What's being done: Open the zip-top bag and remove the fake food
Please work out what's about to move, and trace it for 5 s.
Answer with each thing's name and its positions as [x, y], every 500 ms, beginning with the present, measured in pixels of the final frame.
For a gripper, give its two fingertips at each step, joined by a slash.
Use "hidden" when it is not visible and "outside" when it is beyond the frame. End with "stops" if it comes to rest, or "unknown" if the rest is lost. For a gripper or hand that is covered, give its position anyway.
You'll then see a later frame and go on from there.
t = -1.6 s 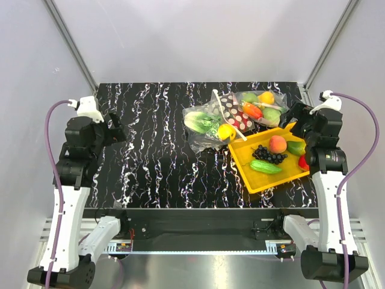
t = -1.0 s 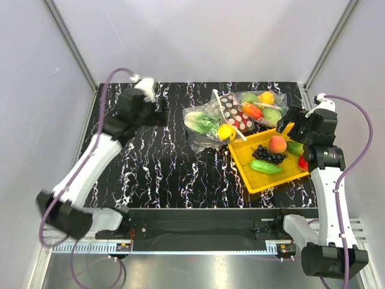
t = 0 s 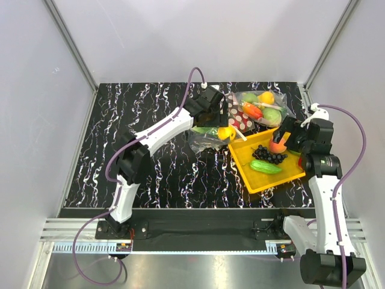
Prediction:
clear zip-top bag: [210, 126] [202, 133] [195, 139] [196, 145] [197, 150] [198, 152] [202, 153] [202, 157] [202, 162] stops
yellow fake fruit: [226, 132] [216, 138] [207, 144] [208, 152] [208, 157] [209, 159] [214, 157] [216, 160] [217, 164] [215, 173] [215, 175]
green fake lettuce: [203, 123] [195, 129] [188, 135] [190, 142] [192, 146] [194, 148] [195, 150] [193, 154] [191, 160] stops
robot's left gripper: [209, 125]/[225, 124] [211, 132]/[211, 132] [196, 137]/[196, 137] [200, 143]/[200, 143] [201, 147]/[201, 147] [202, 149]/[202, 149] [204, 149]/[204, 149] [203, 150]/[203, 150] [191, 149]/[204, 147] [184, 136]/[195, 133] [192, 136]/[200, 134]
robot's right gripper: [275, 132]/[295, 139] [269, 135]/[289, 139] [248, 132]/[263, 132] [219, 125]/[226, 124] [209, 127]/[216, 127] [204, 130]/[211, 130] [202, 129]/[207, 129] [203, 131]/[203, 131] [206, 137]/[206, 137] [210, 141]/[210, 141] [210, 143]/[210, 143]

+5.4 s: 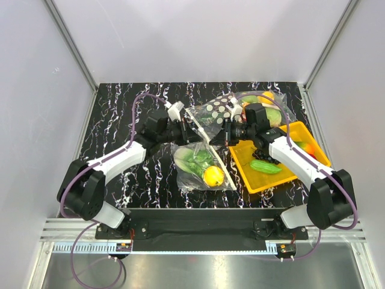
yellow fake fruit: [214, 176] [216, 176] [216, 178] [216, 178] [216, 178] [216, 178] [216, 178] [216, 179] [216, 180] [215, 185] [214, 185]
robot's right gripper: [210, 143]/[210, 143] [207, 132]/[210, 132] [206, 135]/[210, 135] [201, 135]/[205, 134] [202, 135]/[202, 135] [202, 137]/[202, 137] [203, 138]/[203, 138] [207, 142]/[207, 142] [208, 144]/[208, 144] [207, 147]/[207, 147] [206, 147]/[206, 147]

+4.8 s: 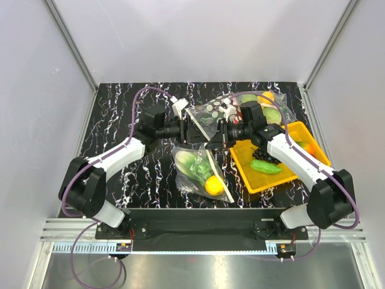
clear zip-top bag: [200, 172] [199, 172] [199, 171] [199, 169] [200, 168] [200, 163] [198, 158] [191, 152] [186, 151] [181, 151] [183, 154]
yellow fake fruit: [214, 185] [213, 183] [213, 182] [214, 180] [216, 179] [214, 174] [211, 169] [204, 159] [198, 155] [194, 149] [198, 154]
green fake lettuce: [194, 166] [192, 165] [191, 165] [191, 163] [192, 163] [191, 159] [188, 156] [182, 153] [177, 152] [172, 154] [171, 155]
robot's left gripper: [203, 139]/[207, 140] [197, 142]/[201, 144] [202, 147]/[204, 148] [205, 145]/[205, 145] [207, 144]/[207, 144] [203, 138]/[203, 138] [193, 132]/[193, 132] [175, 127]/[175, 127] [167, 124]/[167, 124] [172, 128]/[172, 128] [179, 136]/[179, 136]
robot's right gripper: [206, 147]/[206, 147] [205, 145]/[205, 145] [204, 144]/[204, 144] [206, 144]/[206, 144] [209, 146]/[209, 146] [211, 148]/[211, 148] [211, 148]/[211, 148] [214, 151]/[214, 151] [219, 155]/[219, 155] [214, 148]/[223, 145] [203, 133]/[212, 129]

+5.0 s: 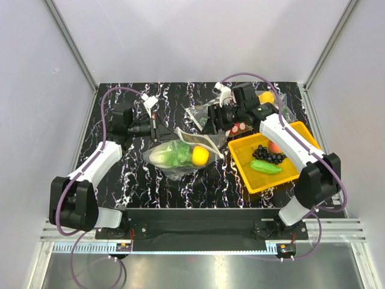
clear zip-top bag: [183, 155] [185, 158] [184, 158] [184, 158] [185, 158] [185, 159] [187, 160] [188, 158] stops
yellow fake fruit: [200, 155] [200, 167] [199, 169] [199, 170] [199, 170] [199, 171] [198, 174] [197, 172] stops
green fake lettuce: [171, 155] [174, 156] [176, 156] [176, 156] [176, 157] [177, 157] [179, 157] [181, 155] stops
robot's left gripper: [179, 136]/[179, 136] [180, 136]/[180, 136] [182, 136]/[182, 136] [182, 138]/[182, 138] [183, 138]/[183, 138] [184, 138]/[184, 138] [188, 138]/[188, 138] [177, 123]/[185, 125] [186, 145]/[197, 145] [187, 145]/[200, 143] [195, 143]/[195, 143]
robot's right gripper: [202, 132]/[212, 129] [199, 136]/[206, 132] [195, 142]/[202, 138] [195, 137]/[203, 132] [192, 140]/[200, 136] [194, 144]/[201, 140] [195, 146]/[197, 146] [197, 139]/[197, 139] stops

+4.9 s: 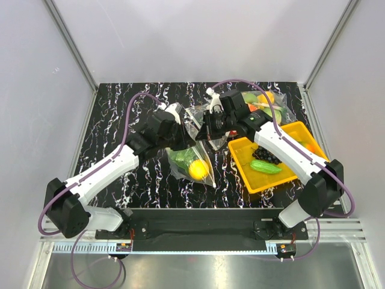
yellow fake fruit: [199, 170] [198, 172] [201, 170] [205, 168] [205, 169] [205, 170] [205, 170] [205, 171] [205, 168] [207, 164] [223, 153]
robot's left gripper: [195, 143]/[195, 143] [189, 148]/[189, 148] [189, 149]/[189, 149] [199, 148]/[199, 148] [200, 149]/[200, 149] [198, 156]/[198, 156] [198, 156]/[198, 156] [197, 155]/[197, 155] [197, 156]/[197, 156] [198, 156]/[198, 156] [193, 152]/[193, 152]
robot's right gripper: [197, 138]/[197, 138] [207, 140]/[207, 140] [211, 138]/[211, 138] [216, 137]/[225, 135] [211, 158]/[218, 156] [206, 164]/[214, 161] [200, 166]/[210, 161] [198, 173]/[212, 165] [200, 171]/[208, 167] [202, 162]/[213, 156] [215, 156]/[227, 150]

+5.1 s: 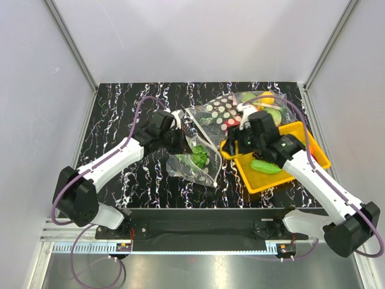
yellow fake fruit: [230, 149] [246, 140] [246, 141] [248, 144] [244, 153] [244, 152] [245, 152] [244, 152] [244, 152] hidden hidden
green fake lettuce: [191, 155] [190, 155] [190, 156] [190, 156] [190, 156] [190, 156] [190, 156] [190, 156] [188, 154] [183, 152] [185, 151]
robot's right gripper: [225, 148]/[238, 144] [241, 138]/[254, 138] [241, 138]/[255, 138] [242, 141]/[256, 142] [241, 144]/[259, 144] [224, 139]/[235, 136] [204, 152]/[212, 149] [195, 159]/[206, 155] [190, 162]/[202, 159] [186, 159]/[195, 156] [188, 157]/[188, 157]

